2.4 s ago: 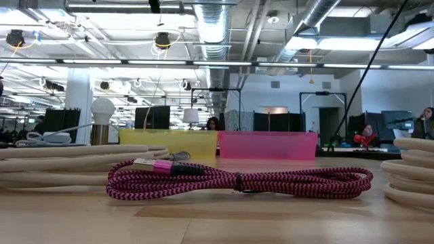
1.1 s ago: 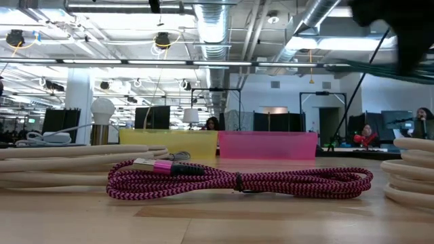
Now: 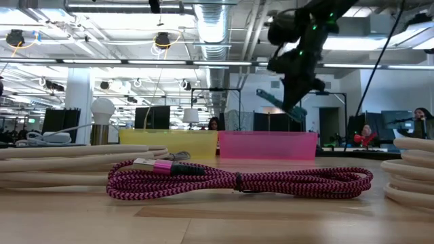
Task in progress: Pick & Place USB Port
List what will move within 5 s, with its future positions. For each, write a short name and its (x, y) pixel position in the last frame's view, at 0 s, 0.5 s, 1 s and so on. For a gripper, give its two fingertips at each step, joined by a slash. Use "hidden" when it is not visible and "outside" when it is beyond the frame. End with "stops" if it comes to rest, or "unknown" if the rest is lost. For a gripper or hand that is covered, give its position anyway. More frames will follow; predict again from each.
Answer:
green coiled cable: (281, 106) (271, 122) hidden hidden hidden hidden hidden hidden hidden hidden hidden
robot's right gripper: (283, 110)/(283, 110) (270, 125)/(270, 125) (269, 139)/(269, 139) (272, 127)/(276, 126) (270, 55)/(270, 63) outside outside (348, 11)/(343, 26) (391, 23)/(386, 33) (370, 47)/(367, 53) outside

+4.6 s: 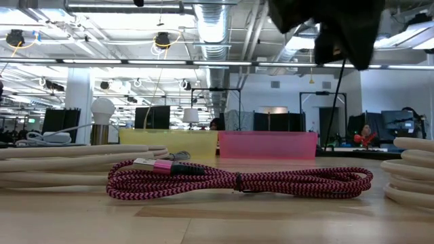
beige coiled cable: (416, 174) (416, 174) (416, 174) (411, 178) (416, 173) (357, 118) (298, 63) (270, 43) (251, 33) (231, 22) (225, 17)
robot's right gripper: (375, 63)/(372, 68) outside outside outside outside (382, 85)/(382, 85) (313, 69)/(313, 69) (268, 44)/(268, 44) (257, 30)/(257, 30) (241, 34)/(241, 35) (229, 37)/(229, 37)

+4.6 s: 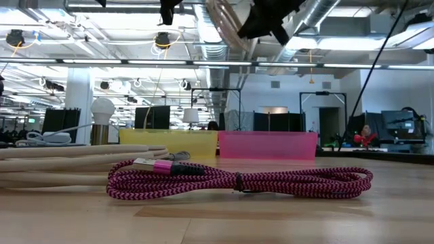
beige coiled cable: (227, 20) (225, 17) (227, 16) (231, 17) (233, 9) (228, 7) (218, 14) (217, 16) (213, 12) (185, 58) (180, 100)
robot's left gripper: outside outside outside outside outside outside outside outside outside (182, 32)/(182, 32) (188, 78)/(188, 78)
robot's right gripper: (237, 38)/(237, 38) (228, 31)/(228, 31) (232, 22)/(232, 22) (239, 29)/(239, 29) (237, 15)/(237, 15) (235, 10)/(235, 10) (223, 23)/(223, 23) (224, 22)/(224, 22) outside/(241, 3) outside outside

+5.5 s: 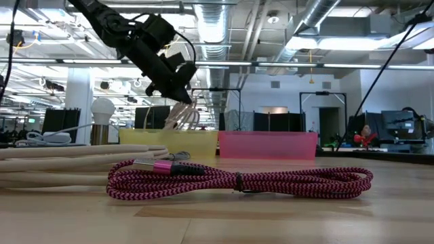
robot's left gripper: (190, 103)/(190, 103) (195, 101)/(198, 101) (197, 100)/(204, 97) (203, 11)/(203, 2) outside outside outside outside stops
robot's right gripper: outside outside outside outside outside outside outside outside (302, 3)/(299, 18) (319, 32)/(300, 54) (295, 60)/(280, 83)

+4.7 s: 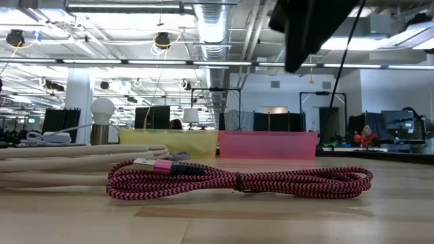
pink braided USB cable: (239, 180) (239, 180) (239, 180) (239, 181) (244, 181) (254, 160) (269, 86) (270, 53) (266, 53) (260, 74) (255, 102)
robot's right gripper: (314, 45)/(293, 68) (288, 66)/(276, 89) (318, 140)/(299, 148) (320, 164)/(301, 166) (331, 189)/(317, 189) (324, 181)/(322, 181) (312, 69)/(311, 69) (294, 38)/(294, 38) (284, 63)/(284, 63) (272, 73)/(273, 73) (264, 103)/(264, 103)

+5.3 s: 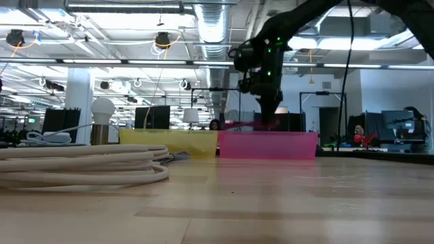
robot's right gripper: (263, 125)/(263, 125) (266, 138)/(266, 138) (267, 137)/(269, 137) (264, 110)/(265, 111) (264, 43)/(265, 47) (297, 5)/(296, 12) outside/(310, 4) outside outside outside outside

